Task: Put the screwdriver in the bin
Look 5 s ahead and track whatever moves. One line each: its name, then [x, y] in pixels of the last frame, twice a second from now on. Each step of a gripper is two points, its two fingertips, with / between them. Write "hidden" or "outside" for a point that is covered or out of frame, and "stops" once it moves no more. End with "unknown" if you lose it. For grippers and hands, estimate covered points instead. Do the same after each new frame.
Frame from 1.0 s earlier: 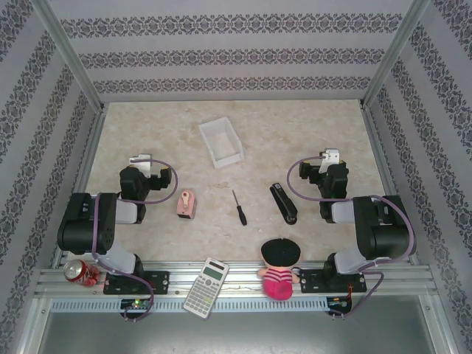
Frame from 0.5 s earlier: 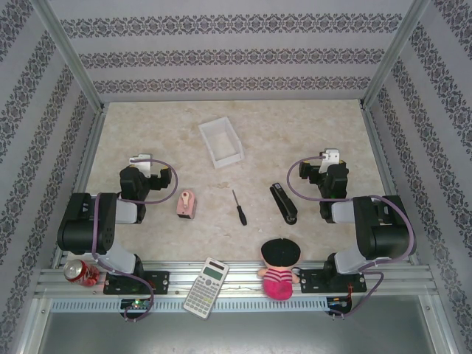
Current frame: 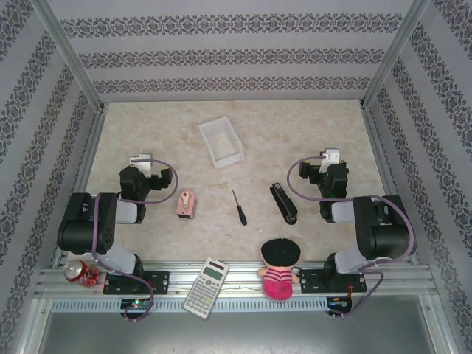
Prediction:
left gripper: [131, 167]/[166, 169] [118, 138]/[155, 139] [117, 149]/[155, 152] [118, 158]/[156, 161] [119, 162]/[157, 165] [119, 163]/[157, 166] [119, 163]/[157, 166] [119, 163]/[157, 166] [118, 166]/[157, 169] [117, 169]/[156, 173] [117, 170]/[156, 174]
right gripper: [305, 163]/[342, 162] [316, 137]/[353, 143] [254, 204]/[292, 195] [240, 214]/[269, 204] [234, 218]/[256, 209] [234, 218]/[254, 209] [238, 216]/[246, 213] [241, 211]/[249, 208] [236, 189]/[243, 186] [229, 162]/[235, 158] [225, 152]/[231, 148]

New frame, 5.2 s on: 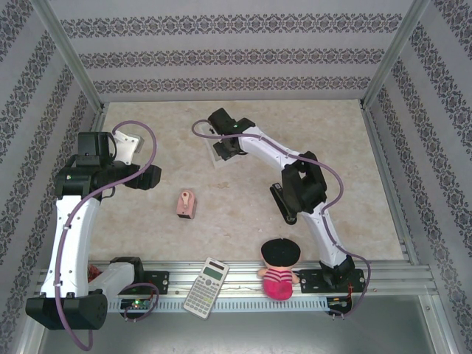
left gripper: [117, 170]/[156, 174] [117, 170]/[156, 174] [117, 170]/[156, 174] [117, 170]/[156, 173] [118, 169]/[157, 172] [120, 167]/[159, 170] [123, 164]/[160, 167] [122, 159]/[157, 160] [126, 166]/[161, 168] stops
right gripper: [224, 152]/[231, 148] [226, 151]/[232, 147] [226, 151]/[233, 147] [225, 152]/[236, 146] [225, 150]/[242, 142] [228, 141]/[249, 136] [276, 151]/[307, 150] [305, 165]/[341, 165] [308, 166]/[345, 168] [309, 165]/[347, 169] [308, 164]/[345, 166]

